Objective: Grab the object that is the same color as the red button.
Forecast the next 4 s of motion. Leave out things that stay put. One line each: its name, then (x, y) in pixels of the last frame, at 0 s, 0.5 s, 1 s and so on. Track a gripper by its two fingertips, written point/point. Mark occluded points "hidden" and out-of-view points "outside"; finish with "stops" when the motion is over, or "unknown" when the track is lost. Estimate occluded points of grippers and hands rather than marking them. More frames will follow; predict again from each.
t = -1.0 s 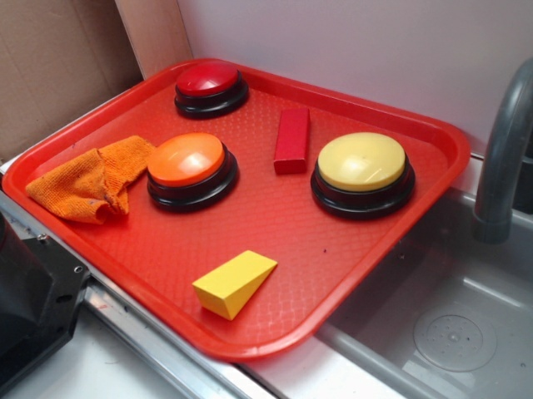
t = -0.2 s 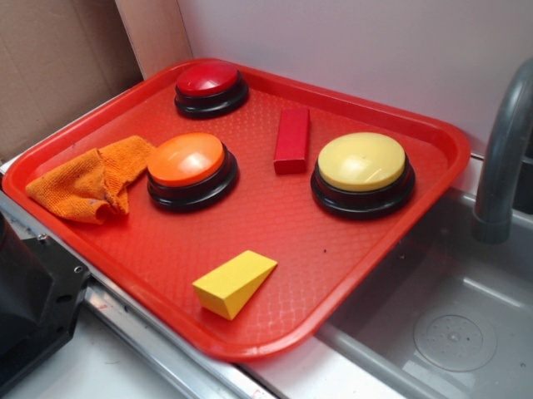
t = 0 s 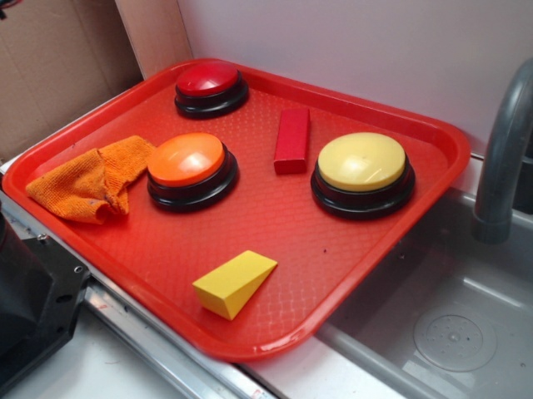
red rectangular block: (291, 141) (291, 141) (291, 141) (291, 141) (291, 141) (290, 142) (274, 133) (242, 91) (210, 26)
robot's right gripper: outside (211, 43)/(286, 24) (214, 91)/(281, 77) (239, 124)/(301, 113) (262, 143)/(323, 134) (269, 147)/(317, 140) (265, 143)/(305, 142) (246, 87)/(287, 95) outside

